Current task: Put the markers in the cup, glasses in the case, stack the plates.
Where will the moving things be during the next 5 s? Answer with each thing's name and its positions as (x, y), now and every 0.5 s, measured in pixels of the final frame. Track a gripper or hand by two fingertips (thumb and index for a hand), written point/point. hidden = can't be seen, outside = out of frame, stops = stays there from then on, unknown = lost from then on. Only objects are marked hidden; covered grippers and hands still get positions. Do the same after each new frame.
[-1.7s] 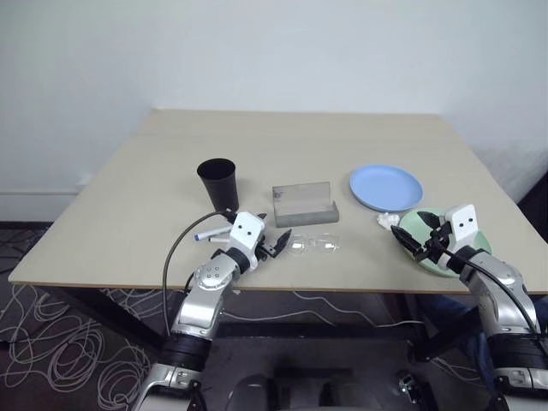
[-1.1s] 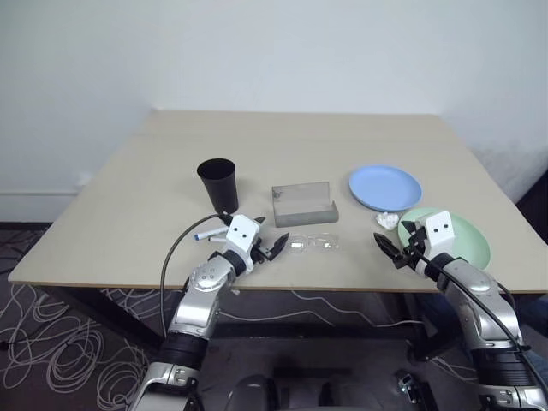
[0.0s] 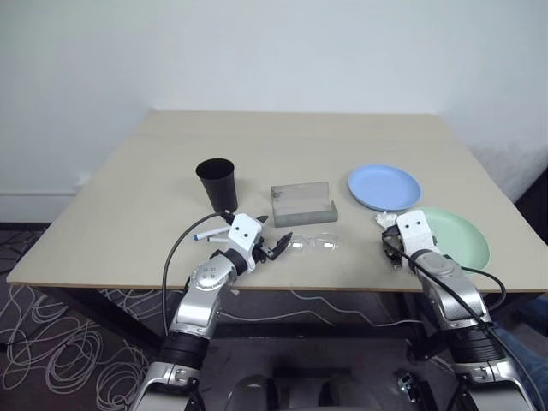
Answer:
green plate: (444, 242) (453, 240) (431, 185) (392, 184) (384, 186) stops
crumpled white tissue: (387, 220) (387, 220) (386, 220) (385, 220) (385, 220) (385, 220) (385, 220) (386, 219) (383, 214) (384, 203) (387, 199)
left gripper: (269, 216)/(293, 232) (269, 215)/(293, 231) (269, 213)/(293, 229) (267, 209)/(291, 226) (267, 208)/(291, 225) (268, 207)/(291, 224) (268, 207)/(292, 224) (279, 213)/(302, 231) (282, 216)/(305, 234) stops
right gripper: (390, 246)/(408, 229) (407, 239)/(415, 230) (396, 197)/(403, 190) (366, 191)/(373, 184) (367, 198)/(380, 185) (376, 206)/(398, 186) (371, 218)/(397, 192) (370, 222)/(389, 200) (378, 211)/(387, 204) (382, 193)/(389, 190) (375, 195)/(390, 185)

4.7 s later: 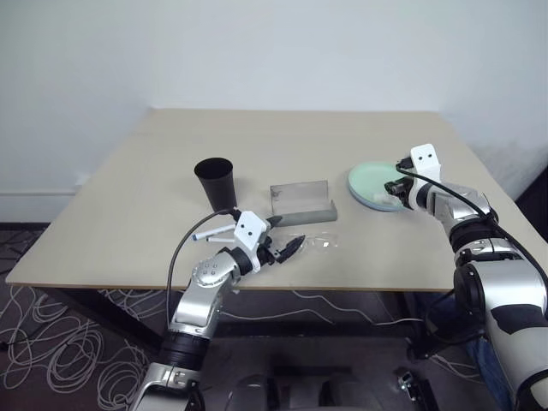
green plate: (384, 184) (384, 184) (386, 184) (386, 184) (388, 183) (389, 182) (393, 182) (396, 182) stops
crumpled white tissue: (385, 198) (387, 198) (387, 198) (387, 198) (389, 196) (390, 196) (394, 196) (396, 196) stops
clear glasses: (310, 242) (310, 242) (311, 242) (311, 242) (312, 241) (313, 241) (316, 241) (318, 241) (318, 242) (318, 239) (318, 226)
left gripper: (283, 217)/(306, 235) (282, 216)/(299, 238) (282, 215)/(294, 241) (288, 210)/(293, 236) (305, 225)/(304, 244) (305, 229)/(305, 243) (311, 225)/(312, 239) (318, 227)/(319, 241) (319, 230)/(320, 241) (317, 227)/(318, 234) (318, 214)/(320, 220)
right gripper: (384, 186)/(390, 182) (368, 204)/(383, 191) (351, 226)/(366, 206) (337, 246)/(352, 221) (334, 256)/(351, 230) (330, 257)/(348, 232) (327, 256)/(344, 232) (327, 255)/(345, 232) (327, 256)/(346, 233) (328, 254)/(347, 231) (329, 251)/(349, 229)

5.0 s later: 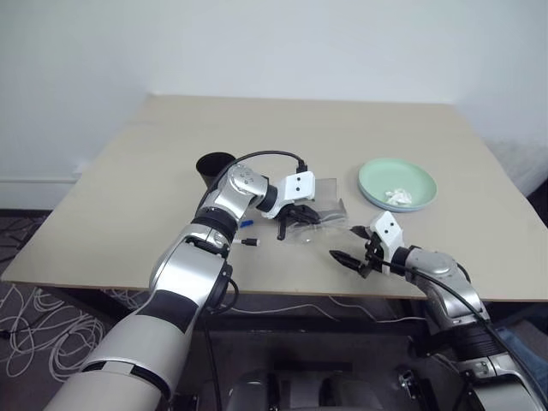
clear glasses: (319, 229) (314, 191) (312, 199) (312, 206) (312, 214) (314, 225) (316, 235) (317, 238) stops
grey glasses case: (312, 203) (312, 203) (312, 203) (312, 203) (312, 206) (313, 217) (313, 228) (314, 231) (315, 231) (320, 234) (319, 231)
left gripper: (319, 217)/(320, 223) (313, 183)/(314, 188) (307, 194)/(308, 198) (305, 201)/(306, 206) (307, 205)/(309, 213) (314, 210)/(316, 222) (321, 215)/(323, 230) (316, 205)/(318, 217) (296, 209)/(298, 215) (315, 211)/(317, 215) (319, 229)/(321, 233)
right gripper: (329, 251)/(349, 229) (330, 250)/(349, 228) (329, 252)/(350, 230) (329, 255)/(350, 234) (329, 257)/(351, 235) (330, 254)/(352, 233) (331, 251)/(353, 230) (333, 244)/(355, 223) (336, 234)/(359, 213) (339, 231)/(361, 210) (339, 227)/(363, 207)

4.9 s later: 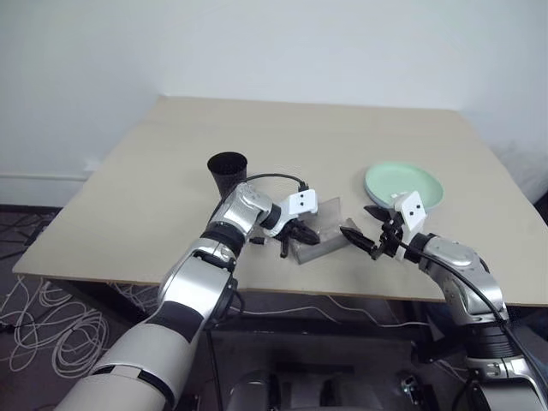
grey glasses case: (319, 231) (320, 232) (326, 233) (330, 238) (333, 242) (332, 241) stops
black-capped marker: (243, 239) (244, 239) (249, 238) (249, 238) (249, 238) (249, 237) (252, 234) (253, 234) (253, 234) (253, 240) (253, 243)
left gripper: (319, 238)/(320, 242) (323, 172)/(324, 176) (293, 212)/(295, 216) (319, 217)/(321, 221) (318, 233)/(319, 237) (282, 217)/(283, 221) (258, 221)/(257, 239) (255, 225)/(254, 246) (254, 229)/(254, 251) (255, 237)/(254, 250) (254, 241)/(254, 247)
right gripper: (339, 227)/(363, 207) (338, 226)/(362, 205) (338, 224)/(362, 203) (338, 224)/(362, 203) (338, 222)/(361, 201) (337, 221)/(360, 200) (332, 222)/(355, 202) (330, 221)/(352, 201) (330, 226)/(351, 206) stops

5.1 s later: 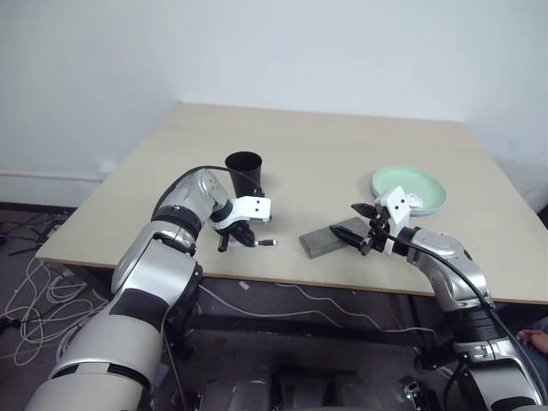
black-capped marker: (253, 243) (270, 213) (276, 179) (260, 152) (244, 124) hidden hidden hidden hidden hidden hidden
left gripper: (254, 241)/(254, 247) (271, 211)/(272, 216) (277, 177)/(280, 182) (260, 150)/(264, 154) (242, 123)/(248, 126) (236, 131)/(257, 137) (257, 142)/(276, 159) (262, 168)/(275, 193) (245, 204)/(256, 229) (243, 208)/(254, 234) (241, 212)/(253, 238)
human hand: (521, 333)/(518, 341) (521, 331)/(519, 339) (520, 329)/(519, 336) (520, 327)/(518, 334) (519, 325)/(517, 332) (517, 325)/(516, 332) (515, 322)/(514, 329) (513, 320)/(512, 326) stops

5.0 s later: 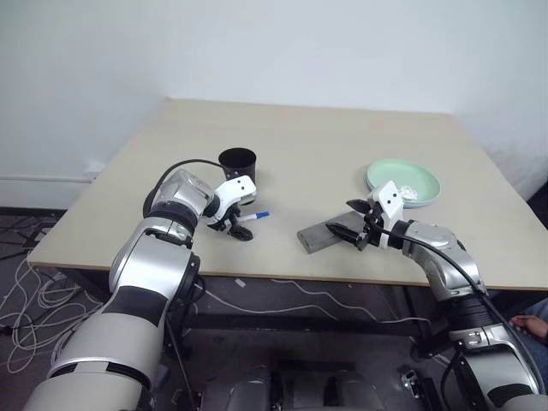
blue-capped marker: (241, 220) (251, 217) (262, 212) (278, 171) (252, 111) (237, 122) (242, 154) stops
left gripper: (241, 212)/(253, 238) (251, 214)/(258, 228) (263, 210)/(266, 218) (279, 170)/(281, 176) (250, 112)/(256, 116) (232, 107)/(244, 112) (233, 117)/(253, 126) (234, 118)/(260, 130) (243, 112)/(265, 124) (246, 113)/(253, 118) (231, 141)/(237, 145)

